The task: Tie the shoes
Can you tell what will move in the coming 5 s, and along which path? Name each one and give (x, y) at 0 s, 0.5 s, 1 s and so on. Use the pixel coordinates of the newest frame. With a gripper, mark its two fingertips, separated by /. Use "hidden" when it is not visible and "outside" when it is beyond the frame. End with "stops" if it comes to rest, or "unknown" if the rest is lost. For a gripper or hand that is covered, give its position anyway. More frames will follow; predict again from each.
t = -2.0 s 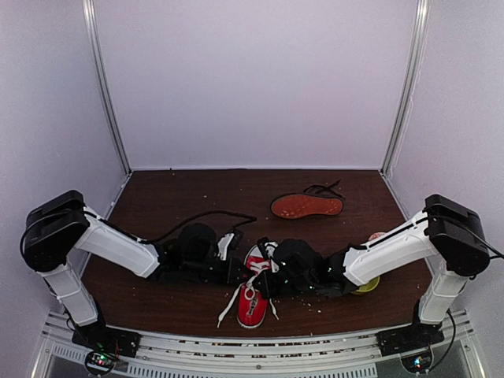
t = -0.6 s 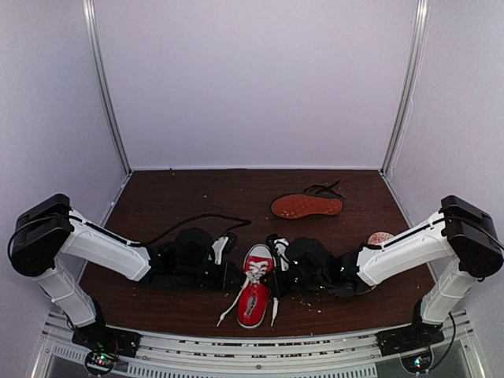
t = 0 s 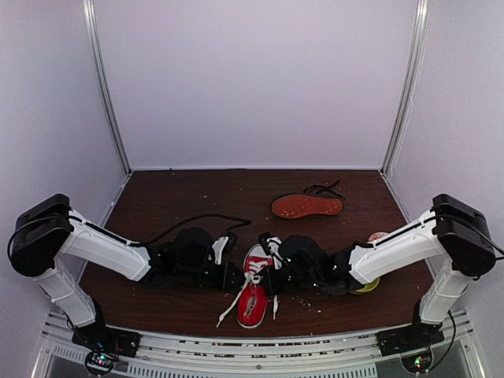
right gripper: (254, 274)/(257, 283) (251, 274)/(256, 284) (254, 276)/(257, 285) (253, 277)/(256, 287) (251, 287)/(252, 292) (253, 290)/(253, 293) (255, 288)/(255, 291) (256, 286)/(257, 289) (252, 282)/(253, 285) stops

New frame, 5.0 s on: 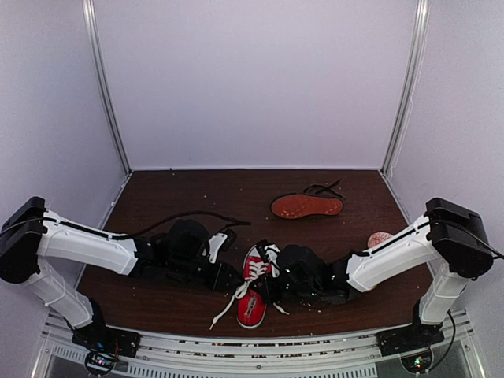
left gripper: (245, 281)/(242, 288) (244, 279)/(242, 287) (249, 277)/(247, 282) (252, 277)/(252, 279) (253, 277)/(252, 280) (255, 277)/(254, 280) (253, 278)/(252, 280) stops
right gripper: (249, 283)/(250, 287) (249, 283)/(250, 287) (249, 283)/(250, 287) (250, 283)/(251, 287) (250, 283)/(251, 287) (251, 283)/(251, 287) (254, 281)/(255, 284) (257, 279)/(258, 282) (262, 283)/(263, 287) (266, 290)/(267, 293) (260, 283)/(262, 288)

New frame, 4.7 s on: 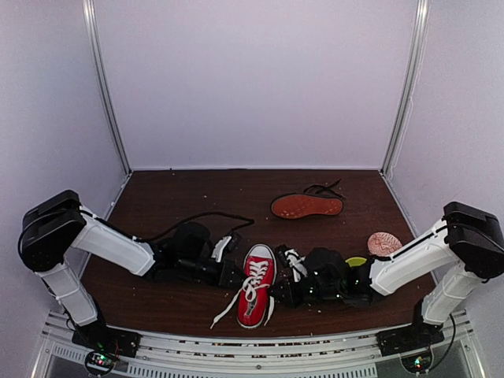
right gripper: (267, 289)/(268, 292) (254, 278)/(258, 284) (254, 287)/(255, 290) (254, 288)/(255, 291) (251, 290)/(252, 293) (251, 290)/(252, 293) (251, 290)/(252, 293) (253, 288)/(254, 292) (254, 288)/(255, 293) (251, 291)/(253, 297) (253, 292)/(256, 298)

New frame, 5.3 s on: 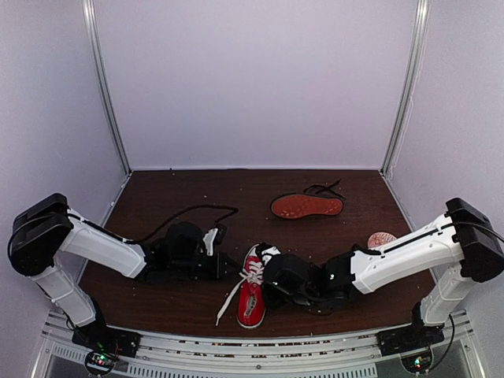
left gripper: (243, 268)/(243, 271) (232, 272)/(231, 275) (250, 265)/(246, 272) (251, 269)/(249, 274) (244, 274)/(244, 276) (236, 275)/(235, 277) (231, 274)/(230, 276) (234, 275)/(232, 279) (245, 279)/(240, 287) (253, 289)/(245, 299) (250, 295)/(241, 303)
right gripper: (261, 289)/(264, 295) (271, 288)/(272, 295) (269, 291)/(270, 295) (268, 292)/(270, 295) (270, 293)/(271, 296) (277, 295)/(278, 298) (279, 296)/(279, 298) (287, 287)/(290, 292) (308, 260)/(318, 274) (331, 245)/(343, 264) (348, 242)/(359, 264)

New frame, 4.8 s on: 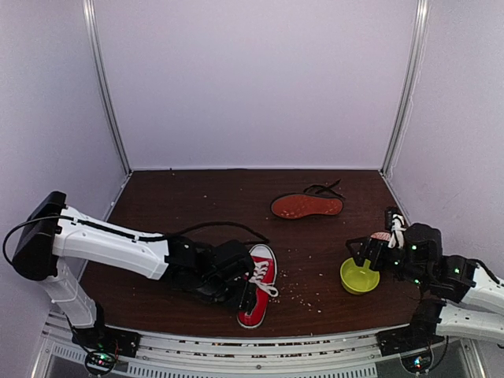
red sneaker with white laces: (257, 286) (248, 274) (220, 253) (194, 237) stops
black sneaker with orange sole: (307, 205) (307, 205) (307, 205) (307, 205) (308, 206) (313, 226) (313, 226) (313, 224) (314, 223) (316, 222) (314, 227)
left gripper: (255, 300)/(246, 309) (239, 286)/(231, 289) (211, 261)/(205, 263) (176, 218)/(171, 222) (149, 179)/(146, 187) (132, 182)/(129, 190) (132, 187)/(129, 195) (134, 191)/(130, 199) (138, 192)/(134, 200) stops
right gripper: (346, 243)/(358, 265) (351, 240)/(361, 262) (338, 214)/(344, 235) (313, 182)/(315, 200) (301, 180)/(302, 196) (316, 214)/(320, 224) (319, 204)/(323, 216) (320, 197)/(323, 210) (317, 206)/(324, 216) (318, 208)/(325, 217) (312, 216)/(318, 224)

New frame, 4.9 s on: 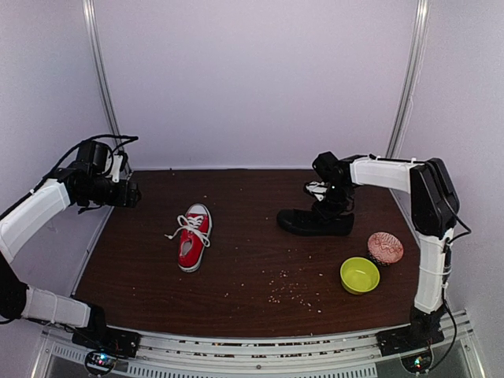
black sneaker with orange sole: (316, 222) (305, 248) (294, 272) (286, 280) stops
left gripper: (141, 192)/(138, 200) (141, 191)/(138, 199) (142, 191)/(139, 198) (144, 191)/(141, 198) (145, 185)/(142, 192) (144, 182)/(141, 190) (147, 183)/(144, 190) (174, 202)/(170, 208) (225, 237)/(221, 243) (277, 266)/(272, 275) (277, 270)/(272, 279)
right gripper: (314, 212)/(320, 220) (304, 234)/(310, 243) (295, 253)/(300, 262) (293, 239)/(301, 249) (313, 251)/(321, 264) (314, 265)/(324, 275) (312, 265)/(320, 273) (311, 246)/(316, 251) (312, 206)/(314, 210) (298, 204)/(299, 208) (282, 212)/(283, 215)

